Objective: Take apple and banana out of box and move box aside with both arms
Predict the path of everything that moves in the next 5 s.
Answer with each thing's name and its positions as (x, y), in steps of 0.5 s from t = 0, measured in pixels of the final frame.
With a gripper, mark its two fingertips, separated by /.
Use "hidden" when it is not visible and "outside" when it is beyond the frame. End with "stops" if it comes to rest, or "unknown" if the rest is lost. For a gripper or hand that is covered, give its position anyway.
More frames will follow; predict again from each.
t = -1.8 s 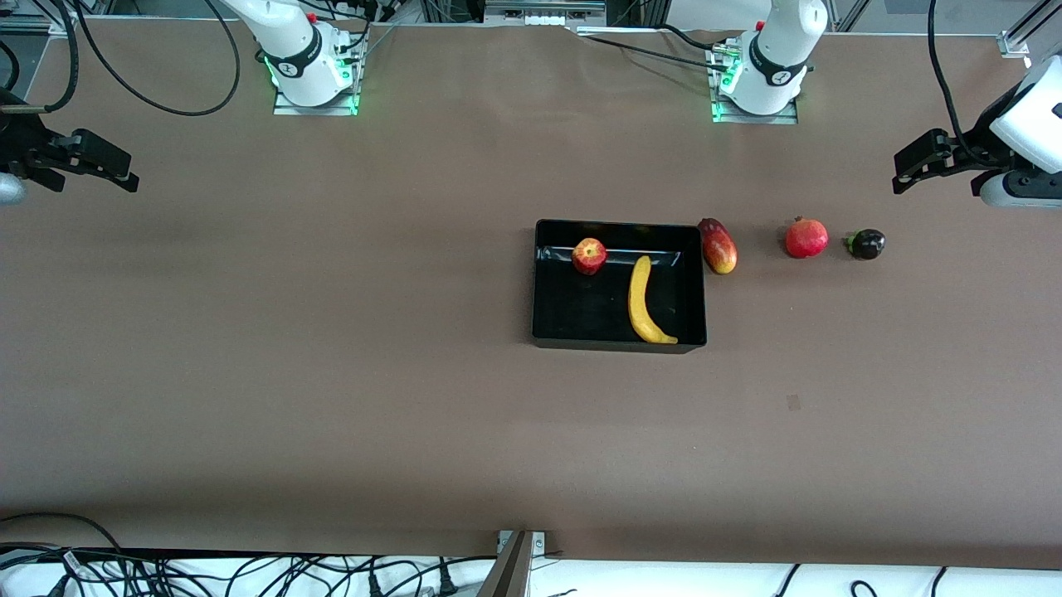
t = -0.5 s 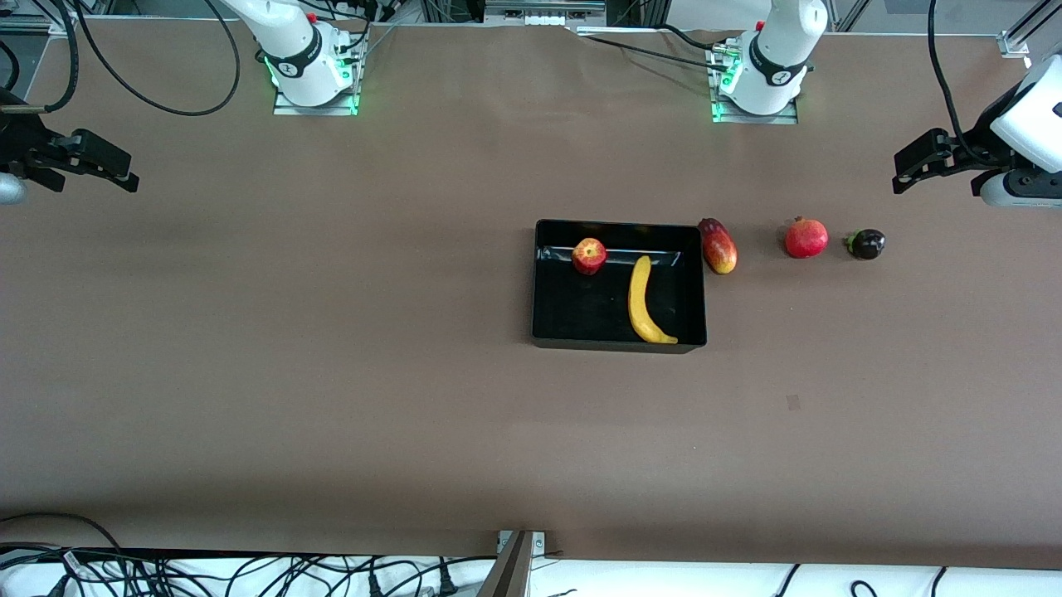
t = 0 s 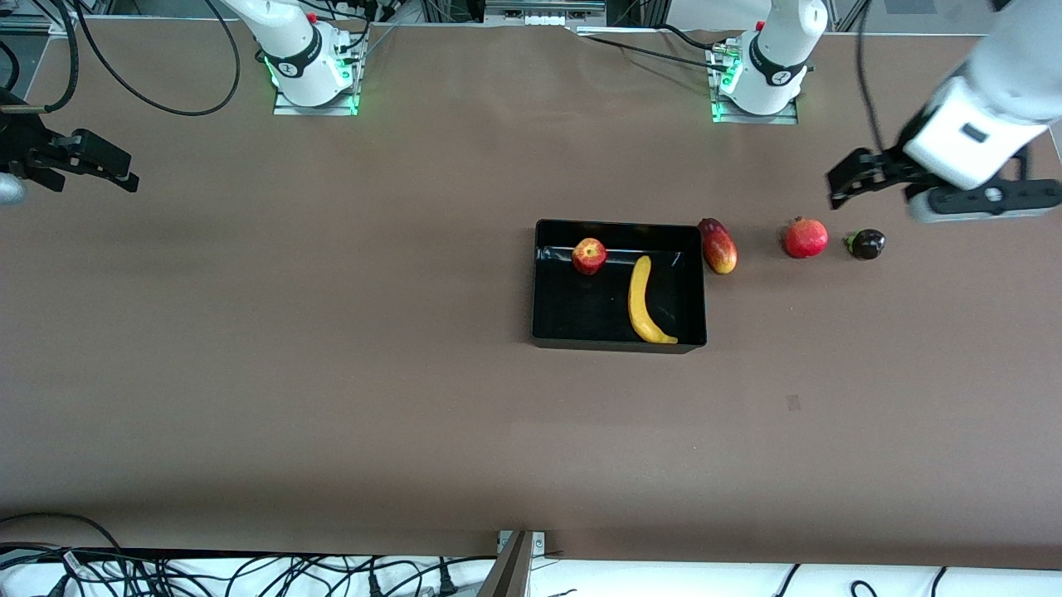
robot's left gripper: (833, 204)/(902, 199) (739, 236)/(799, 226) (663, 257)/(715, 239) (609, 287)/(650, 263) (581, 278)/(620, 259) (570, 270)/(608, 251) (567, 263)/(604, 245) (572, 259)/(601, 245) (574, 259)/(599, 246) (597, 266)/(626, 253) (720, 291)/(757, 285)

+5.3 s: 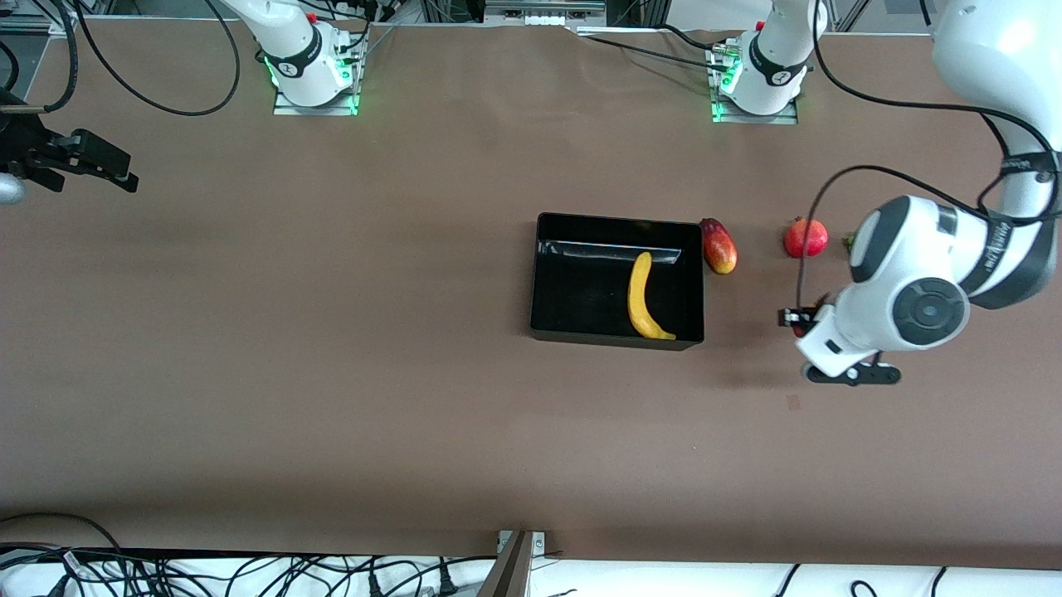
red-yellow apple: (815, 323) (824, 374) (826, 390) stops
yellow banana: (645, 300) (645, 300) (645, 300) (645, 300) (645, 300) (645, 300) hidden (645, 300) (654, 297) (686, 286) (761, 285)
robot's left gripper: (788, 318)/(825, 318) (803, 368)/(839, 374) (806, 387)/(838, 392) (803, 383)/(850, 391) (744, 344)/(794, 347) (636, 305)/(683, 299) (611, 296)/(654, 288) (607, 298)/(647, 289) (614, 300)/(637, 294) (639, 295)/(642, 294) (742, 280)/(742, 280)

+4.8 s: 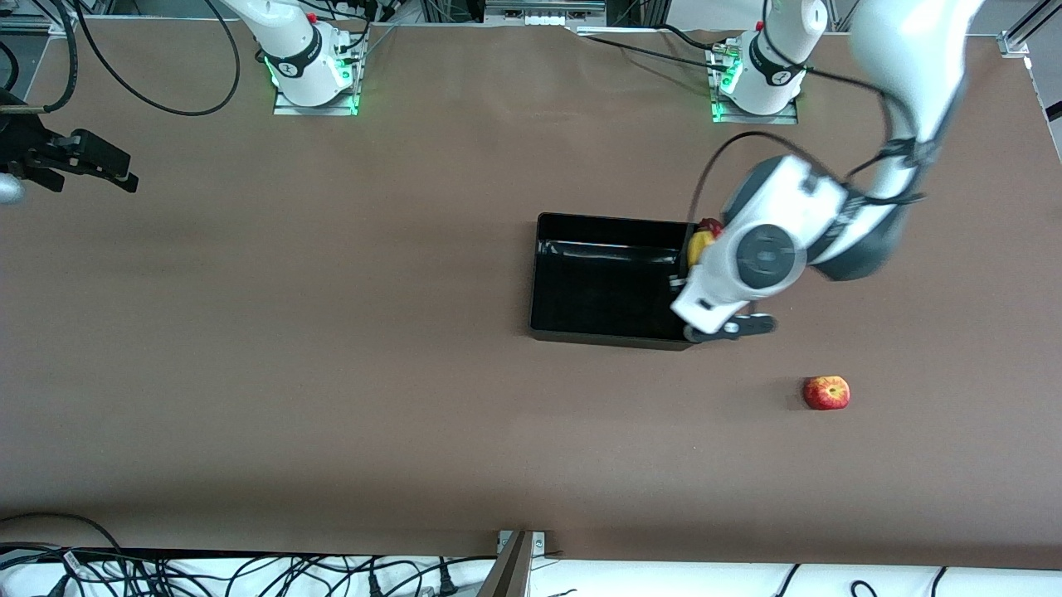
yellow banana: (707, 279) (872, 300) (920, 372) (888, 393) stops
black plastic box: (617, 280) (617, 280) (617, 280) (617, 280) (617, 280) (617, 280) (617, 280) (617, 280) (597, 281) (484, 298) (346, 297)
robot's left gripper: (696, 283)/(696, 283) (848, 294)/(848, 294) (891, 359)/(891, 359) (861, 383)/(861, 383) (869, 382)/(870, 383) (868, 375)/(892, 385) (881, 363)/(928, 380) (888, 325)/(940, 344) (887, 259)/(952, 277) (889, 170)/(961, 191) (873, 140)/(947, 158)
robot's right gripper: (63, 185)/(131, 186) (64, 191)/(132, 192) (107, 222)/(170, 221) (207, 248)/(266, 242) (338, 271)/(391, 273) (456, 282)/(504, 285) (511, 267)/(556, 268) (520, 268)/(546, 269) (529, 272)/(531, 272) (415, 290)/(417, 290) (241, 293)/(243, 293)

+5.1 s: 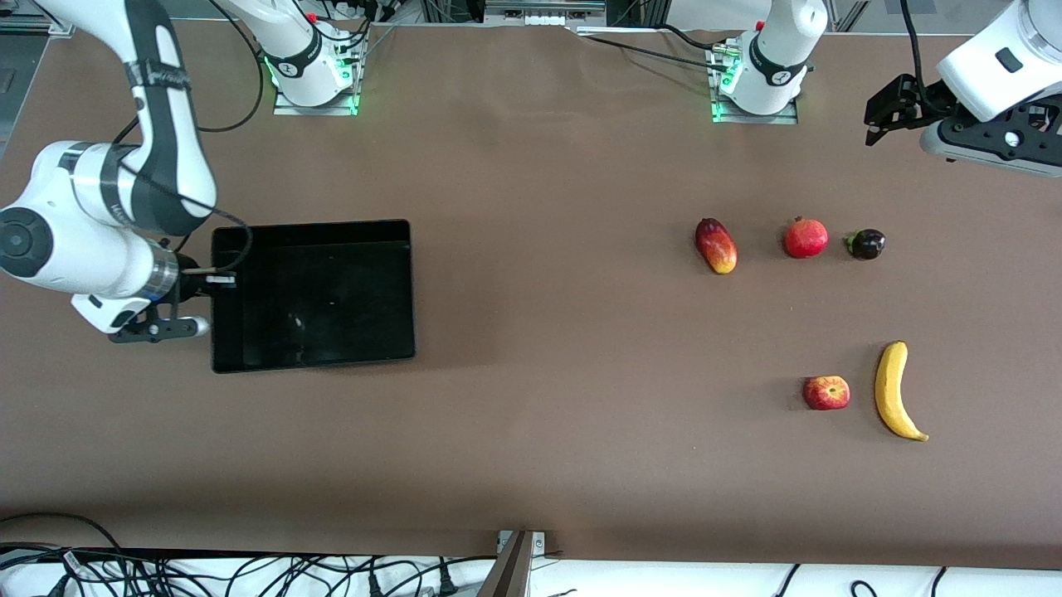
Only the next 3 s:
black plastic box: (312, 295) (285, 294) (291, 292) stops
robot's left gripper: (870, 140)/(944, 155) (891, 144)/(966, 148) (898, 141)/(972, 143) stops
robot's right gripper: (224, 293)/(226, 292) (209, 288)/(211, 288) (213, 286)/(224, 286) (185, 288)/(230, 287) (136, 233)/(192, 229) (117, 210)/(177, 203) (107, 210)/(167, 204)

